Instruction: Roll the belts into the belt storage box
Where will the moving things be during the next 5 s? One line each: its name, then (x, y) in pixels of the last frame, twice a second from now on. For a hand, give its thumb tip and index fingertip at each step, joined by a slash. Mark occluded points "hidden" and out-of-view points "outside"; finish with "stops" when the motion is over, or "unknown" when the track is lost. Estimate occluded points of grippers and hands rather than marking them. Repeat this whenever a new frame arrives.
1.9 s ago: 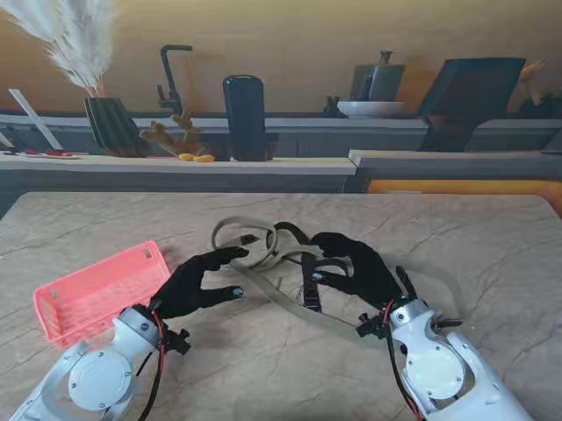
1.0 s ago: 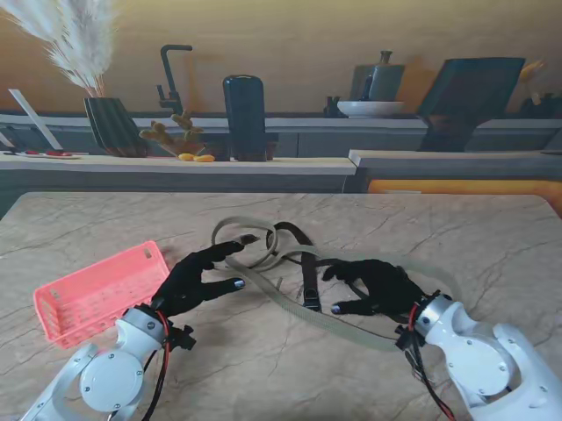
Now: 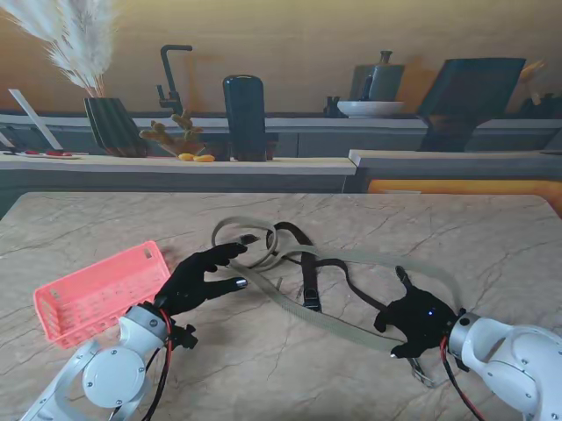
beige woven belt: (283, 285) (283, 285) (282, 285) (278, 285) (271, 278) (266, 269) (261, 266) (258, 265) (253, 268) stops
left hand: (247, 282)/(248, 249) (247, 283)/(249, 251) (257, 286)/(259, 257) (287, 294)/(291, 268) (296, 300)/(299, 272) (295, 296)/(299, 267) (292, 282)/(294, 262) (285, 274)/(291, 261) (273, 274)/(284, 260) (270, 274)/(275, 260) (272, 277)/(274, 261)
right hand: (391, 354)/(380, 331) (394, 353)/(387, 336) (389, 349)/(384, 338) (375, 351)/(371, 339) (342, 319)/(341, 308) (318, 286)/(320, 275) (302, 276)/(303, 262) (300, 275)/(300, 262) (298, 279)/(292, 266) (298, 286)/(281, 257) (290, 289)/(273, 263)

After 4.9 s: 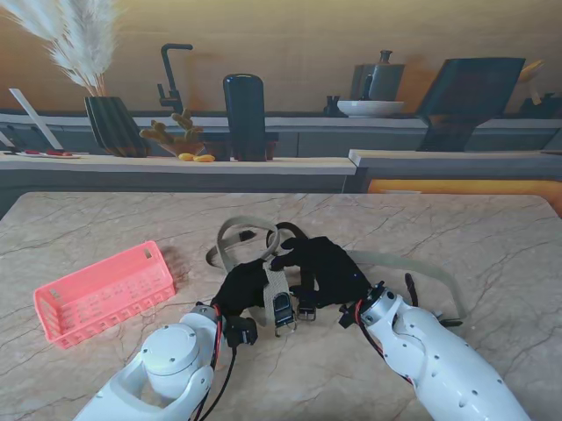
left hand: (270, 277)/(273, 261) (279, 274)/(277, 260) (287, 271)/(280, 258) (292, 278)/(283, 259) (294, 280)/(284, 258) (295, 283)/(286, 260) (296, 284)/(287, 261) (295, 283)/(288, 261) (294, 282)/(285, 260) (291, 280)/(283, 250) (293, 281)/(280, 246)
right hand: (291, 290)/(271, 266) (287, 281)/(277, 252) (283, 272)/(284, 239) (285, 252)/(289, 231) (296, 242)/(301, 232) (300, 248)/(300, 234) (292, 255)/(292, 236) (283, 260)/(285, 241) (288, 256)/(289, 239) (289, 248)/(292, 231) (280, 248)/(283, 229)

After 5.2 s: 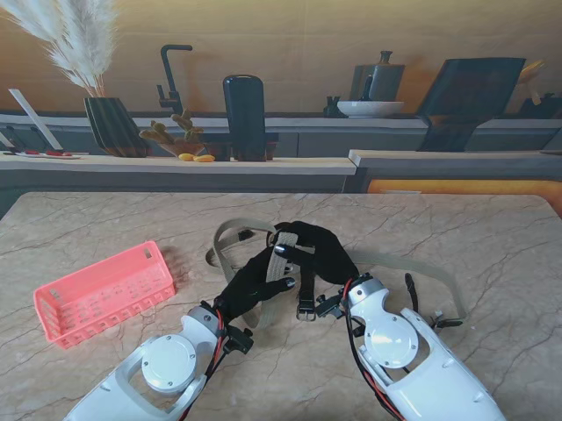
left hand: (294, 282)/(279, 247) (296, 279)/(279, 250) (296, 276)/(280, 251) (297, 273)/(281, 253) (299, 279)/(280, 257) (299, 285)/(282, 261) (299, 286)/(285, 266) (296, 276)/(288, 271) (293, 270)/(293, 276) (290, 266)/(295, 276) (288, 265)/(294, 274)
right hand: (275, 249)/(277, 230) (275, 249)/(277, 230) (278, 250)/(282, 231) (281, 252)/(287, 234) (272, 255)/(280, 236) (284, 255)/(284, 235) (299, 252)/(292, 230) (305, 253)/(292, 229) (296, 259)/(280, 236) (292, 260)/(271, 240) (292, 260)/(273, 247)

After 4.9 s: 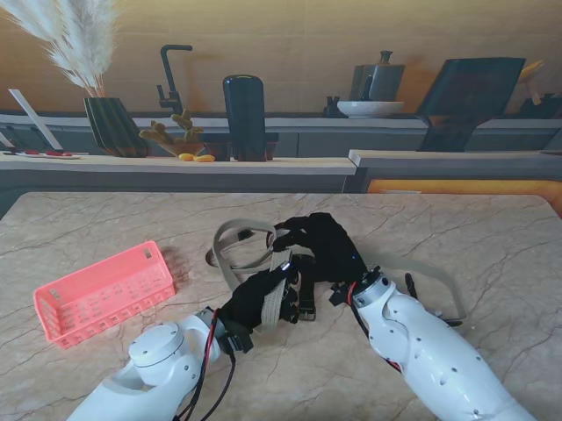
beige woven belt: (255, 271) (253, 271) (253, 268) (258, 263) (265, 255) (266, 251) (262, 250) stops
left hand: (289, 265)/(295, 275) (284, 262)/(290, 273) (279, 256)/(286, 253) (278, 253)/(279, 234) (292, 261)/(285, 231) (301, 262)/(283, 232) (306, 259)/(275, 233) (304, 245)/(283, 215) (297, 238)/(281, 219) (296, 241)/(279, 225) (296, 245)/(278, 231)
right hand: (292, 260)/(273, 246) (291, 261)/(274, 252) (296, 255)/(284, 245) (309, 241)/(298, 229) (327, 227)/(317, 215) (327, 226)/(318, 213) (316, 232)/(309, 218) (298, 253)/(286, 230) (288, 262)/(283, 236) (292, 272)/(286, 246) (295, 281)/(290, 256)

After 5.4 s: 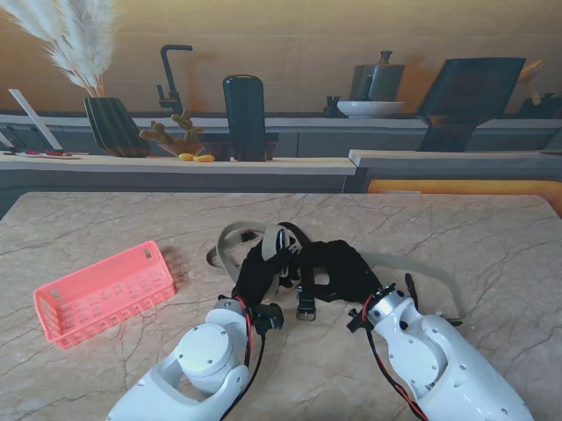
beige woven belt: (261, 252) (269, 266) (272, 273) (272, 276) (280, 266) (288, 258) (293, 251) (282, 246) (268, 249) (263, 251) (263, 256)
left hand: (296, 247)/(277, 235) (307, 268)/(287, 258) (310, 277)/(292, 269) (308, 280)/(293, 273) (306, 273)/(297, 259) (304, 270)/(297, 253) (304, 267)/(297, 248) (311, 261)/(294, 240) (310, 255)/(287, 228) (300, 250)/(279, 227) (297, 252)/(277, 233)
right hand: (298, 289)/(292, 264) (321, 279)/(306, 250) (312, 279)/(292, 251) (308, 282)/(289, 264) (316, 264)/(303, 248) (335, 249)/(325, 233) (344, 235)/(337, 220) (324, 232)/(317, 216) (303, 246)/(293, 225) (292, 262)/(285, 238) (293, 272)/(288, 246)

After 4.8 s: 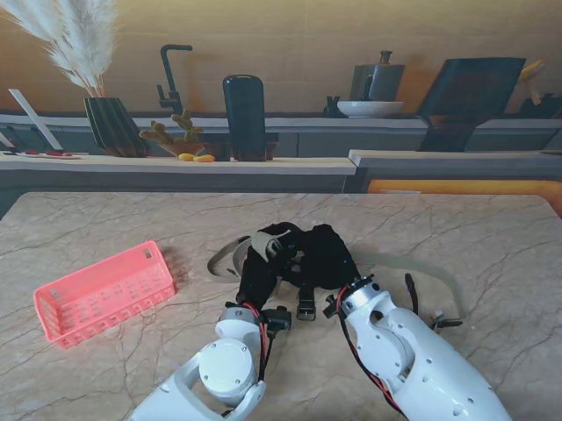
beige woven belt: (260, 252) (268, 261) (276, 270) (282, 279) (283, 284) (284, 286) (297, 273) (312, 260) (327, 251) (306, 243) (283, 247)
left hand: (294, 247)/(275, 227) (302, 258)/(281, 242) (310, 268)/(287, 257) (315, 284)/(295, 268) (315, 287)/(299, 272) (313, 286)/(299, 274) (309, 279)/(302, 263) (304, 272)/(306, 252) (308, 270)/(305, 250) (312, 262)/(297, 246) (306, 252)/(288, 229)
right hand: (286, 270)/(281, 245) (303, 275)/(298, 249) (321, 281)/(315, 253) (322, 276)/(306, 248) (314, 281)/(286, 257) (312, 287)/(289, 268) (326, 270)/(309, 252) (342, 252)/(330, 235) (358, 240)/(347, 221) (326, 237)/(319, 217) (304, 246)/(292, 226)

